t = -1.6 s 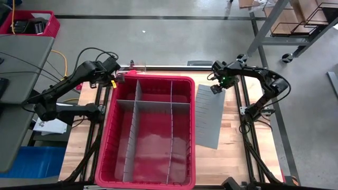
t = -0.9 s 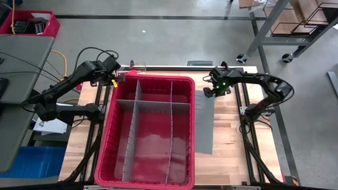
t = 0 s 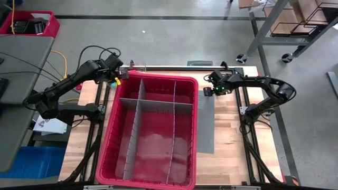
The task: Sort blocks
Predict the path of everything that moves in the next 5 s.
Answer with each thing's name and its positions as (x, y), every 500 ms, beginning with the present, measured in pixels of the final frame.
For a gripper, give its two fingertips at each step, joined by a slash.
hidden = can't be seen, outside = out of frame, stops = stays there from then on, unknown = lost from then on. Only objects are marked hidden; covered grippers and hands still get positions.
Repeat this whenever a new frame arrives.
gray slotted divider panel: (199, 121) (201, 121) (200, 122) (197, 126) (194, 131) (193, 139) (193, 147) (195, 150) stops
robot's left gripper: (118, 79)/(118, 79) (121, 80)/(121, 80) (120, 78)/(120, 78) (120, 77)/(120, 77) (119, 76)/(119, 76) (118, 73)/(118, 73) (115, 70)/(115, 70) (126, 73)/(126, 73) (130, 74)/(130, 74) stops
robot's right gripper: (207, 96)/(214, 96) (201, 95)/(208, 95) (201, 91)/(207, 91) (197, 94)/(203, 92) (202, 107)/(205, 102) (203, 119)/(206, 113) (208, 132)/(211, 125) (211, 132)/(215, 126) (217, 130)/(223, 126) (222, 140)/(230, 138) (227, 145)/(236, 144)

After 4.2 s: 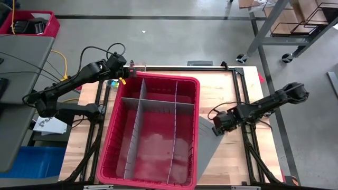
red bin with dividers: (152, 132) (153, 132) (153, 132) (154, 132) (155, 132) (156, 132) (157, 131) (158, 130) (162, 129) stops
gray slotted divider panel: (196, 150) (196, 150) (196, 150) (196, 150) (196, 147) (197, 144) (199, 141) (201, 139) (208, 136) (213, 133) (211, 135)
robot's left gripper: (130, 74)/(130, 74) (130, 74)/(130, 74) (130, 74)/(130, 74) (130, 74)/(130, 74) (130, 74)/(130, 74) (130, 74)/(130, 74) (129, 72)/(129, 72) (131, 58)/(131, 58) (132, 46)/(132, 46) (147, 76)/(147, 76) (144, 82)/(144, 82)
robot's right gripper: (219, 135)/(226, 132) (224, 141)/(232, 140) (223, 147)/(232, 148) (205, 129)/(212, 132) (210, 120)/(216, 118) (209, 116)/(211, 109) (208, 122)/(210, 116) (215, 113)/(215, 113) (217, 101)/(217, 101) (212, 103)/(212, 103) (223, 150)/(223, 150)

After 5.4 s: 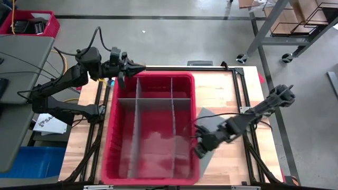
red bin with dividers: (152, 130) (151, 129) (150, 129) (152, 127) (152, 127) (152, 128) (152, 128) (152, 129) (156, 128) (161, 124) (162, 123)
gray slotted divider panel: (201, 142) (205, 137) (209, 132) (215, 123) (216, 121) (218, 122) (221, 128) (225, 133) stops
robot's left gripper: (147, 68)/(147, 68) (157, 92)/(157, 92) (169, 107)/(169, 107) (165, 101)/(165, 101) (145, 87)/(145, 87) (145, 81)/(145, 81) (141, 76)/(141, 76) (128, 79)/(128, 79) (131, 82)/(131, 82) (128, 80)/(128, 80) (121, 82)/(121, 82)
robot's right gripper: (196, 152)/(196, 152) (205, 149)/(205, 149) (196, 160)/(196, 160) (222, 125)/(222, 125) (216, 116)/(216, 116) (212, 139)/(212, 139) (227, 148)/(227, 148) (208, 129)/(208, 129) (185, 155)/(185, 155) (201, 125)/(201, 125) (191, 115)/(191, 115)

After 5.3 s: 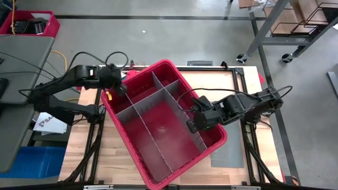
red bin with dividers: (162, 123) (162, 123) (162, 123) (164, 123) (165, 122) (165, 122) (166, 121) (166, 118) (162, 116) (164, 116) (166, 119)
robot's left gripper: (118, 80)/(121, 82) (111, 83)/(118, 88) (115, 86)/(120, 91) (117, 88)/(120, 91) (117, 88)/(120, 91) (117, 88)/(120, 91) (118, 87)/(121, 90) (120, 78)/(123, 80) (115, 72)/(118, 75) (120, 75)/(123, 77) (126, 70)/(129, 72)
robot's right gripper: (194, 118)/(194, 118) (194, 120)/(194, 120) (196, 128)/(196, 128) (213, 155)/(213, 155) (209, 154)/(206, 146) (206, 158)/(202, 148) (204, 154)/(202, 150) (202, 149)/(201, 145) (200, 142)/(198, 139) (202, 143)/(201, 138) (202, 152)/(200, 143)

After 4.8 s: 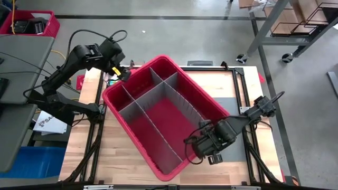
red bin with dividers: (165, 117) (166, 121) (166, 121) (166, 121) (166, 121) (166, 121) (166, 122) (167, 123) (171, 124) (171, 126) (163, 129)
gray slotted divider panel: (227, 129) (227, 130) (227, 130) (227, 130) (227, 130) (227, 130) (227, 131) (226, 135) (226, 148) stops
robot's left gripper: (124, 72)/(127, 74) (140, 73)/(141, 75) (127, 134)/(127, 134) (137, 147)/(137, 147) (119, 143)/(119, 143) (117, 138)/(117, 138) (123, 128)/(123, 128) (121, 131)/(121, 131) (126, 117)/(126, 117) (127, 101)/(127, 101) (124, 85)/(124, 85)
robot's right gripper: (204, 147)/(202, 139) (196, 136)/(196, 128) (204, 120)/(204, 120) (218, 141)/(218, 141) (218, 173)/(218, 173) (209, 162)/(209, 162) (209, 103)/(209, 103) (210, 96)/(210, 96) (214, 118)/(214, 118) (214, 117)/(214, 117) (207, 110)/(207, 110)

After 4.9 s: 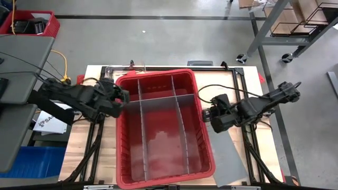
robot's left gripper: (123, 86)/(123, 86) (122, 91)/(122, 91) (121, 84)/(121, 84) (125, 74)/(125, 74) (136, 73)/(136, 73) (145, 50)/(145, 50) (152, 63)/(152, 63) (151, 65)/(151, 65) (160, 149)/(160, 149) outside outside
robot's right gripper: (207, 109)/(207, 109) (208, 114)/(208, 114) (208, 115)/(208, 115) (207, 120)/(207, 120) (206, 122)/(206, 122) (214, 168)/(214, 168) outside outside/(237, 184) (235, 185)/(238, 180) outside (204, 189)/(204, 189)

